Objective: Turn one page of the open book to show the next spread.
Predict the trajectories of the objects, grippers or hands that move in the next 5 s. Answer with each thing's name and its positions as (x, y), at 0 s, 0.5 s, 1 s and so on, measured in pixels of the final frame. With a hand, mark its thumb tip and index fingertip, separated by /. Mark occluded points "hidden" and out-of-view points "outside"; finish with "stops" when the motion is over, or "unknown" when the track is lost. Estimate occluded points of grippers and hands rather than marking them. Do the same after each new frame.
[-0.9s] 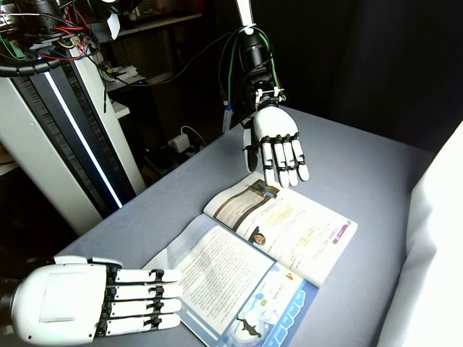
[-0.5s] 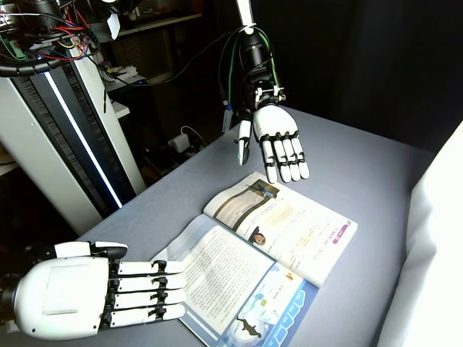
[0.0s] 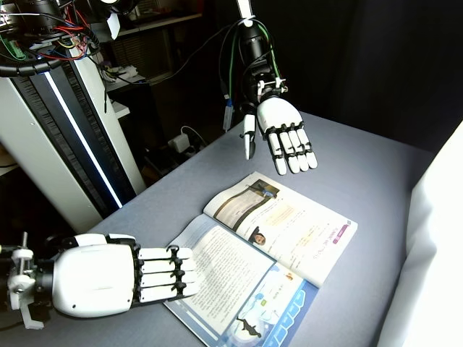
printed book page: (229, 286) (229, 286) (229, 286) (235, 280) (251, 266) (274, 238) (284, 223) (287, 224) (283, 225) stops
left robot hand: (134, 240)/(190, 253) (132, 247)/(185, 262) (132, 253)/(183, 269) (143, 249)/(193, 263) (164, 235)/(213, 245) (189, 213)/(240, 217) (212, 182)/(262, 179) (220, 159)/(271, 152) (212, 152)/(267, 140) (197, 171)/(255, 160) (165, 228)/(222, 240)
right robot hand: (248, 158)/(282, 173) (253, 158)/(288, 172) (258, 156)/(292, 168) (260, 153)/(295, 163) (263, 151)/(297, 159) (263, 147)/(299, 153) (272, 140)/(304, 145) (280, 136)/(311, 137) (276, 137)/(306, 142) (271, 142)/(300, 147) (261, 153)/(293, 158)

